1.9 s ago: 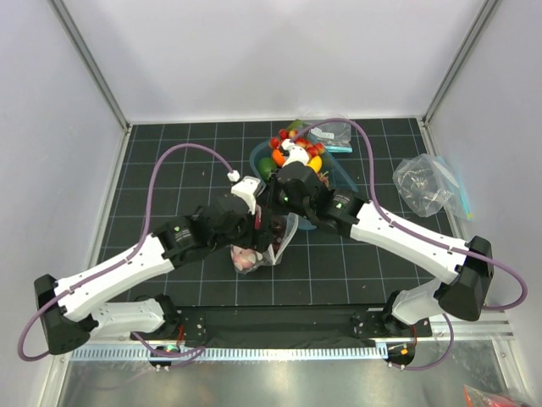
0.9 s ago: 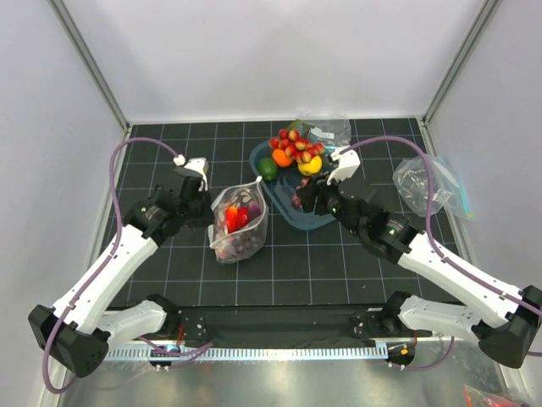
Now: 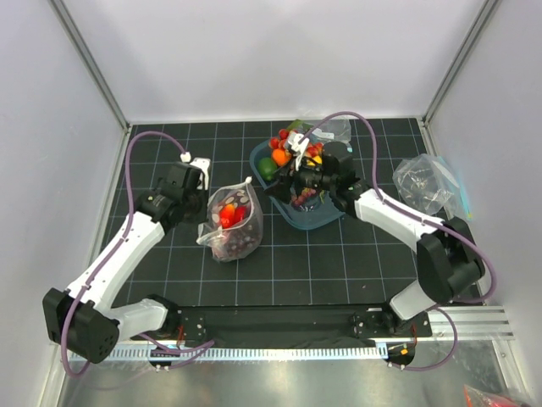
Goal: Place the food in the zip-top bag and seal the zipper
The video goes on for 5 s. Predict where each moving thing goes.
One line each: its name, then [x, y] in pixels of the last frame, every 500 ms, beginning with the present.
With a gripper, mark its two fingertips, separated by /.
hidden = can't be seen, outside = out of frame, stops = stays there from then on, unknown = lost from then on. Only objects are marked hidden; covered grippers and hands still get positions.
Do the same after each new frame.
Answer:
clear polka-dot zip-top bag: [234, 223] [233, 223] [233, 223] [240, 226] [248, 233] [251, 239] [253, 242] [251, 244] [255, 246] [256, 250] [257, 253]
red-orange pepper: [232, 215] [231, 215] [231, 215] [245, 216] [255, 222] [259, 227] [262, 228] [263, 230] [266, 232] stops
dark purple grape bunch: [240, 242] [239, 242] [238, 242] [243, 243] [251, 247] [253, 250] [256, 253] [256, 255] [260, 258] [262, 261] [263, 263]
pink peach: [222, 248] [221, 248] [221, 248] [228, 242] [236, 245] [241, 248] [243, 249] hidden hidden hidden hidden
robot's left gripper: [204, 215]/[204, 215] [203, 214]/[203, 214] [200, 213]/[203, 213] [198, 198]/[218, 202] [232, 188]/[251, 204] [258, 197]/[267, 222] [265, 216]/[268, 225] [264, 225]/[264, 225] [264, 222]/[265, 228] [269, 216]/[271, 226] [276, 220]/[276, 229]
robot's right gripper: [264, 191]/[273, 175] [248, 191]/[251, 172] [245, 194]/[245, 194] [258, 199]/[258, 199] [268, 211]/[268, 211] [276, 217]/[276, 217] [278, 218]/[278, 218] [275, 227]/[280, 216] [276, 225]/[276, 225] [274, 230]/[274, 230] [274, 231]/[274, 231]

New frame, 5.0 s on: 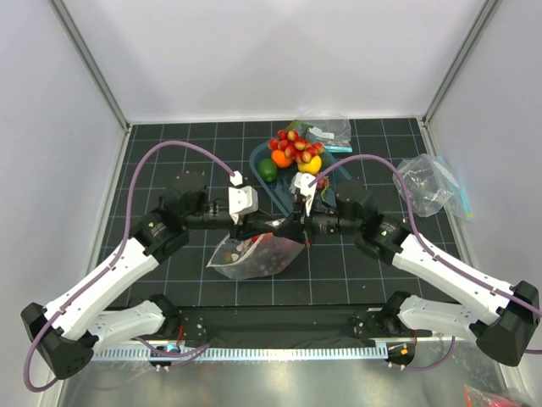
clear polka-dot zip-top bag: [257, 253] [257, 251] [282, 245] [298, 224] [321, 218] [322, 214] [321, 214] [327, 221] [325, 230] [335, 259] [346, 279]
red-orange pepper: [265, 237] [265, 236] [287, 230] [306, 212] [325, 209] [326, 206] [325, 205] [326, 213] [328, 221] [339, 240] [346, 250]
dark purple grape bunch: [263, 263] [263, 261] [283, 256] [297, 235] [318, 230] [319, 227] [319, 228] [324, 237] [325, 245] [334, 264] [342, 275]
pink peach: hidden hidden hidden hidden [306, 221] [304, 218] [306, 219] [307, 228] [307, 237] [311, 253] [315, 260]
robot's left gripper: [275, 220]/[276, 229] [277, 223]/[277, 223] [275, 219]/[275, 219] [273, 217]/[273, 217] [272, 217]/[272, 217] [269, 211]/[270, 211] [271, 215]/[271, 216] [279, 228]/[279, 229] [279, 227]/[279, 228] [258, 205]/[270, 221] [216, 183]/[246, 196]
robot's right gripper: [274, 231]/[274, 231] [274, 230]/[274, 230] [290, 220]/[290, 220] [332, 198]/[332, 198] [372, 192]/[372, 192] [362, 189]/[362, 189] [362, 187]/[362, 187] [366, 193]/[366, 193] [366, 199]/[366, 199] [343, 200]/[367, 203] [350, 187]/[382, 192]

